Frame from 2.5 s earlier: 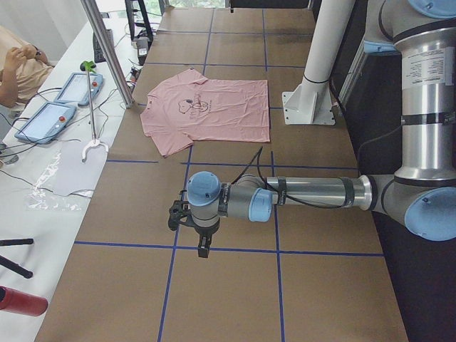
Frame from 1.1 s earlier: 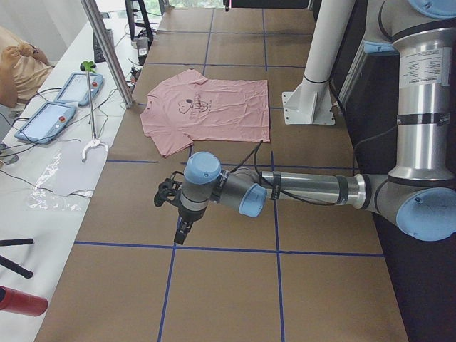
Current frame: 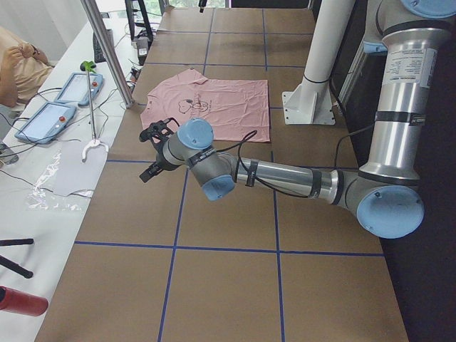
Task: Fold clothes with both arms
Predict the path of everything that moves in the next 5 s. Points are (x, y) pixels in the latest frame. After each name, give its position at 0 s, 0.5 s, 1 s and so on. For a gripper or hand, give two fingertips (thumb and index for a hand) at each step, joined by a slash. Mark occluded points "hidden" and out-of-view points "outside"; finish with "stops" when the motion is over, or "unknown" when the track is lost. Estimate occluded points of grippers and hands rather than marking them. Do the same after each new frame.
hand on the left: (17, 48)/(21, 52) outside outside outside outside (4, 48)/(8, 52) (7, 48)/(12, 52) (10, 48)/(15, 51) (11, 47)/(17, 51) stops
hand on the right: (35, 50)/(31, 47) (29, 47)/(25, 47) (24, 44)/(19, 46) (21, 42)/(16, 46) (21, 43)/(16, 47) (20, 43)/(15, 47) (21, 43)/(17, 47) (28, 47)/(25, 47) (32, 49)/(29, 47) stops
robot's left gripper: (145, 178)/(165, 163) (150, 175)/(169, 160) (151, 174)/(170, 159) (151, 174)/(170, 159) (151, 174)/(170, 160) (151, 174)/(170, 160) (151, 174)/(170, 160) (152, 175)/(171, 161) (152, 175)/(171, 161) (153, 176)/(171, 162) (163, 165)/(177, 150)
robot's right gripper: (201, 15)/(199, 10) (188, 41)/(189, 35) (187, 62)/(188, 58) (189, 69)/(190, 64) (190, 72)/(191, 67) (191, 72)/(192, 68) (191, 71)/(191, 71) (186, 73)/(186, 73) (185, 83)/(185, 82) (183, 87)/(186, 81) (180, 74)/(182, 65)

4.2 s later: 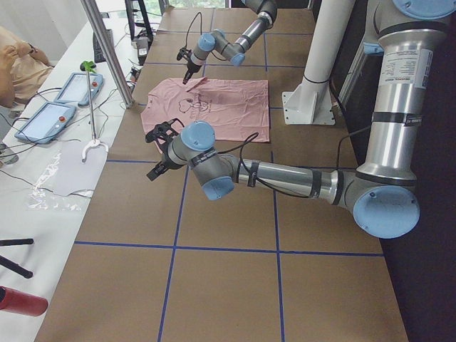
hand on the left: (12, 47)/(17, 51) (14, 47)/(19, 51) (15, 48)/(20, 51) (15, 48)/(20, 52) (15, 48)/(20, 53) (14, 48)/(19, 53) outside (1, 21)/(4, 26) (3, 23)/(6, 27) (8, 33)/(13, 37) (17, 48)/(21, 52)
hand on the right: (31, 49)/(28, 46) (32, 49)/(29, 47) (33, 50)/(30, 47) (33, 50)/(30, 48) (32, 50)/(29, 48) (29, 49)/(25, 48) (21, 46)/(16, 50) (19, 44)/(14, 49) (21, 43)/(16, 47) (26, 45)/(21, 47) (32, 49)/(28, 46)
robot's left gripper: (152, 176)/(171, 161) (157, 174)/(174, 159) (166, 156)/(177, 141) (165, 148)/(169, 137) (160, 153)/(163, 145) (160, 156)/(162, 148) (162, 155)/(164, 150) (163, 151)/(163, 151) (165, 135)/(165, 135) (173, 121)/(173, 121) (171, 118)/(171, 118)
robot's right gripper: (185, 85)/(186, 83) (181, 84)/(185, 76) (181, 58)/(182, 50) (190, 41)/(188, 35) stops

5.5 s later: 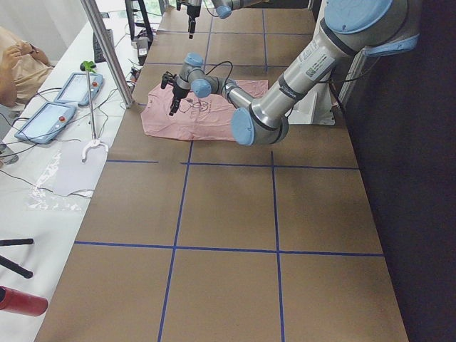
hand on the left: (17, 48)/(21, 53) (16, 48)/(20, 53) (15, 48)/(20, 53) (14, 48)/(19, 53) (14, 48)/(19, 52) (14, 48)/(19, 52) (14, 48)/(18, 52) (14, 48)/(18, 52) (14, 48)/(18, 52) (27, 56)/(30, 61) (39, 65)/(42, 69)
hand on the right: (32, 49)/(28, 46) (33, 50)/(30, 47) (34, 50)/(30, 47) (34, 50)/(31, 48) (34, 50)/(30, 47) (34, 50)/(30, 47) (33, 50)/(30, 47) (33, 50)/(30, 47) (34, 50)/(30, 47) (40, 52)/(40, 52) (46, 53)/(49, 57)
robot's left gripper: (171, 116)/(172, 110) (186, 111)/(190, 98) (216, 112)/(220, 98) (244, 124)/(245, 110) (260, 139)/(260, 128) (265, 141)/(265, 132) (266, 142)/(266, 135) (267, 144)/(266, 137) (267, 143)/(267, 138) (267, 140)/(267, 139) (267, 138)/(267, 138)
robot's right gripper: (191, 41)/(190, 35) (203, 50)/(204, 44) (231, 65)/(232, 59) (254, 76)/(256, 70) (257, 77)/(258, 71) (257, 77)/(258, 71) (257, 77)/(258, 71) (257, 77)/(258, 71) (257, 77)/(258, 71) (257, 77)/(258, 71) (260, 81)/(262, 76)

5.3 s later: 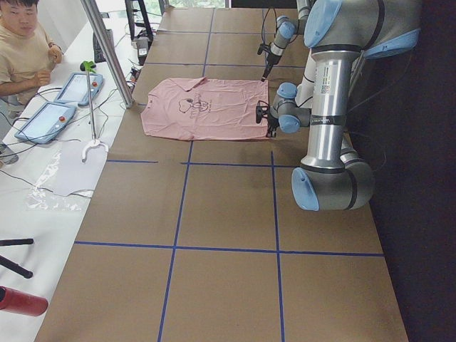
pink T-shirt: (205, 110) (205, 110) (205, 110) (210, 106) (217, 101) (220, 99) (217, 101) (214, 103) (212, 104) (209, 105) (208, 106)
hand on the left: (48, 71)/(51, 75) (48, 71)/(52, 75) (49, 72)/(53, 76) outside outside outside outside outside outside outside (58, 62)/(63, 66)
hand on the right: (51, 54)/(56, 61) (46, 55)/(50, 62) (42, 56)/(45, 63) outside outside outside outside outside outside outside (47, 38)/(44, 42)
robot's left gripper: (267, 137)/(267, 136) (267, 136)/(267, 136) (267, 136)/(267, 136) (267, 135)/(267, 134) (271, 118)/(271, 118) (278, 87)/(278, 87) (261, 85)/(261, 85) (235, 89)/(236, 89) (209, 102)/(209, 102) (194, 114)/(194, 114) (185, 121)/(185, 121)
robot's right gripper: (262, 82)/(264, 78) (264, 84)/(266, 80) (265, 84)/(266, 82) (266, 82)/(266, 82) (270, 65)/(271, 65) (278, 41)/(278, 41) (269, 40)/(269, 40) (248, 46)/(248, 46) (228, 55)/(228, 55) (211, 60)/(212, 60) (202, 69)/(202, 69)

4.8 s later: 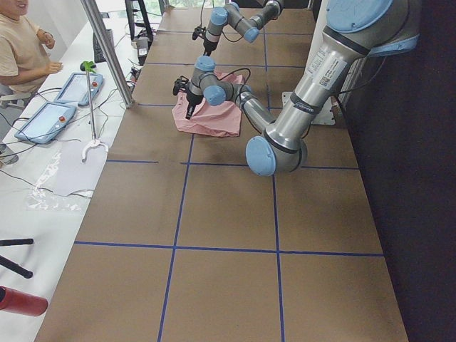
pink T-shirt: (208, 105) (207, 106) (206, 106) (206, 106) (206, 106) (206, 106) (206, 106) (206, 106) (206, 106) (202, 111) (199, 115)
hand on the left: (58, 62)/(63, 66) (58, 62)/(63, 66) (59, 61)/(63, 66) (56, 61)/(61, 65) (49, 70)/(54, 73) (40, 82)/(45, 85) (32, 93)/(37, 95) (30, 94)/(35, 96) (38, 86)/(43, 89) outside outside
hand on the right: (43, 36)/(40, 40) (52, 41)/(51, 45) (62, 45)/(61, 51) (42, 50)/(44, 57) (30, 58)/(33, 64) (24, 66)/(27, 72) (20, 73)/(23, 79) (25, 76)/(27, 82) (41, 76)/(43, 81) outside outside
robot's left gripper: (188, 119)/(188, 119) (182, 123)/(182, 123) (179, 127)/(179, 127) (178, 127)/(178, 127) (179, 125)/(180, 121) (196, 127)/(202, 114) (219, 137)/(221, 127) (228, 138)/(229, 131) (230, 138)/(231, 134) (227, 136)/(227, 136) (195, 147)/(195, 147)
robot's right gripper: (205, 65)/(205, 65) (199, 71)/(200, 71) (197, 70)/(197, 70) (195, 71)/(195, 71) (193, 71)/(194, 66) (197, 63)/(198, 54) (201, 59)/(201, 50) stops

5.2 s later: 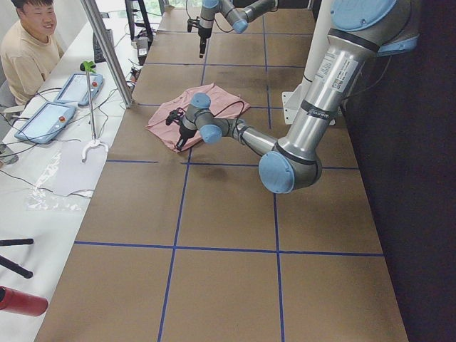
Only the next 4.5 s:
pink T-shirt: (197, 117) (191, 122) (185, 127) (182, 129) (182, 129) (182, 129) (182, 129) (182, 128) (186, 126) (192, 121)
robot's left gripper: (179, 150)/(179, 150) (149, 154)/(149, 154) (140, 157)/(145, 152) (138, 155)/(149, 144) (138, 153)/(149, 143) (138, 154)/(150, 143) (139, 154)/(150, 144) (139, 154)/(150, 144) (139, 153)/(150, 143) (139, 150)/(151, 140)
robot's right gripper: (201, 59)/(202, 51) (201, 60)/(202, 51) (198, 67)/(200, 59) (190, 85)/(193, 78) (192, 96)/(194, 91) (194, 101)/(196, 95) (196, 102)/(198, 98) (197, 102)/(198, 99) (197, 100)/(197, 100) (207, 97)/(207, 97)

